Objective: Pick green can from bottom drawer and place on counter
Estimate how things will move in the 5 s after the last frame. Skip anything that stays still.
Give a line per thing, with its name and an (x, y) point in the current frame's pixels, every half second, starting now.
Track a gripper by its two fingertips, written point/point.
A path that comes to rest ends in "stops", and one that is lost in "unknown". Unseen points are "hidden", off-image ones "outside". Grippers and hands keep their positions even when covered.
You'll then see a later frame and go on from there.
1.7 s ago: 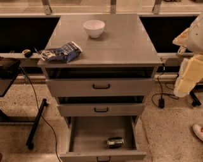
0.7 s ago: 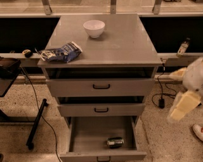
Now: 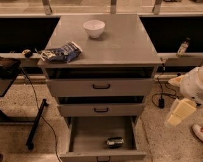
robot gripper: (168, 81)/(167, 125) (149, 95)/(148, 136) (142, 100)/(141, 140) (134, 107)/(133, 142) (129, 111)/(129, 143) (127, 113)/(127, 144) (124, 115)/(125, 145) (122, 120)/(122, 149) (121, 121)/(120, 149) (121, 122)/(118, 149) (119, 123)/(116, 149)

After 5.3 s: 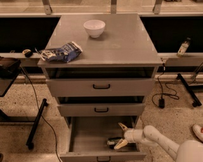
green can: (115, 142) (115, 141) (115, 139) (115, 139) (115, 139) (116, 138) (119, 134) (124, 131) (128, 126) (130, 120) (128, 115)
robot gripper: (118, 123)/(115, 148) (114, 130)/(112, 145) (112, 133)/(111, 146) (113, 132)/(111, 147) (113, 134)/(111, 146) (113, 132)/(112, 144) (116, 128)/(116, 141) (120, 125)/(122, 139) (123, 119)/(127, 133) (124, 114)/(129, 128) (122, 109)/(129, 123)

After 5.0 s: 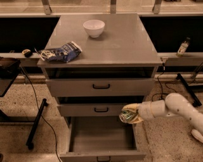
green can: (128, 115) (127, 106) (128, 86) (126, 61) (117, 44) (109, 42) (108, 41) (110, 42) stops
robot gripper: (122, 109)/(129, 123) (120, 99)/(129, 113) (119, 79)/(129, 94) (116, 54)/(128, 70) (108, 35)/(119, 54) (102, 34)/(112, 52) (101, 34)/(109, 51) (104, 35)/(111, 52) (104, 35)/(111, 52) (104, 36)/(111, 53) (103, 30)/(114, 56)

